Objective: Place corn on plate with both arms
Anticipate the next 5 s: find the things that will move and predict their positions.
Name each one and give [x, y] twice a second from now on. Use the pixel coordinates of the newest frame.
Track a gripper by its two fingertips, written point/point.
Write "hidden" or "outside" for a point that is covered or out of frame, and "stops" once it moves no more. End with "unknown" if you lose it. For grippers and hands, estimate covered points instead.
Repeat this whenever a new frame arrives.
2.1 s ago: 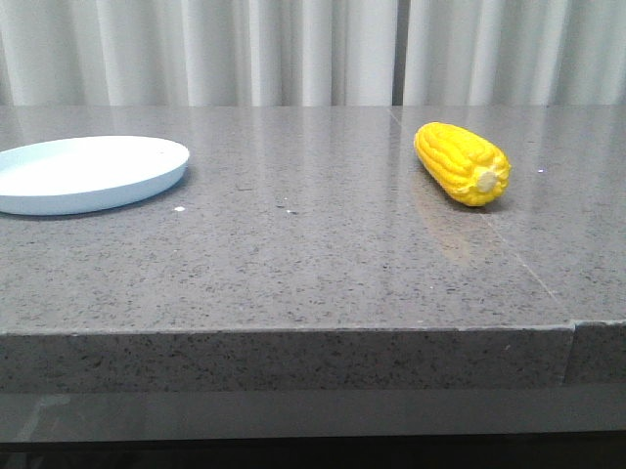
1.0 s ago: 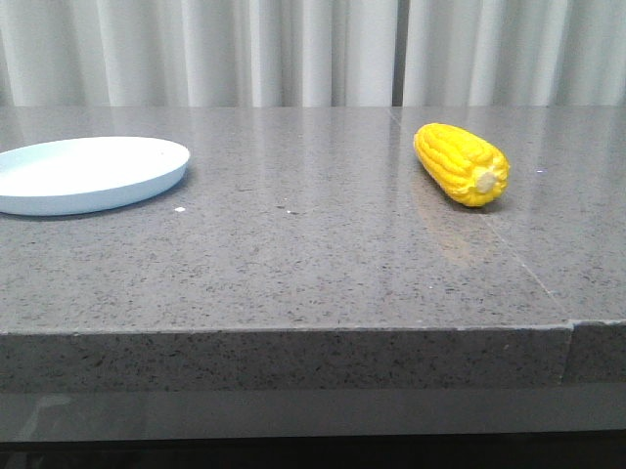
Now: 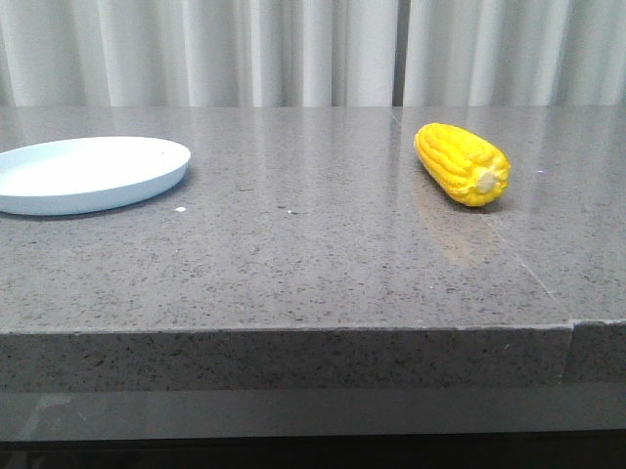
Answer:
light blue plate: [83, 175] [83, 175] [83, 175] [83, 175] [83, 175] [120, 164] [238, 117] [270, 175] [272, 183] stops
robot's left gripper: outside outside outside outside outside/[1, 152] outside [127, 84]/[129, 83] [168, 144]/[185, 137] outside outside outside

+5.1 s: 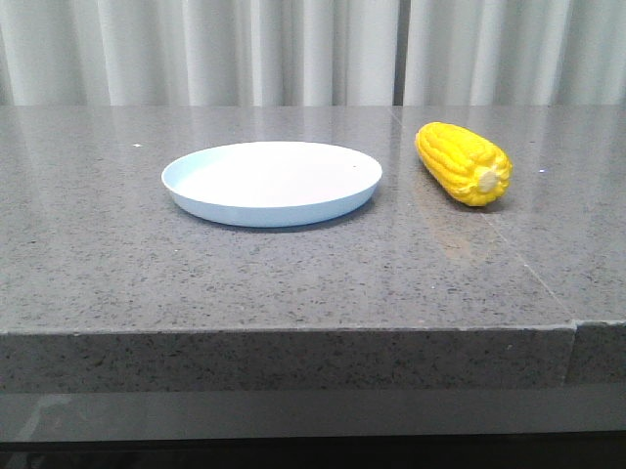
yellow corn cob: [463, 164] [463, 164] [463, 164] [463, 164] [471, 158] [439, 109] [356, 117] [277, 165] stops
robot's right gripper: outside outside outside [468, 81]/[541, 103] [441, 151]/[486, 164] [438, 69]/[483, 84] [253, 114]/[303, 126] [258, 161]/[305, 168] [251, 124]/[329, 136] outside outside

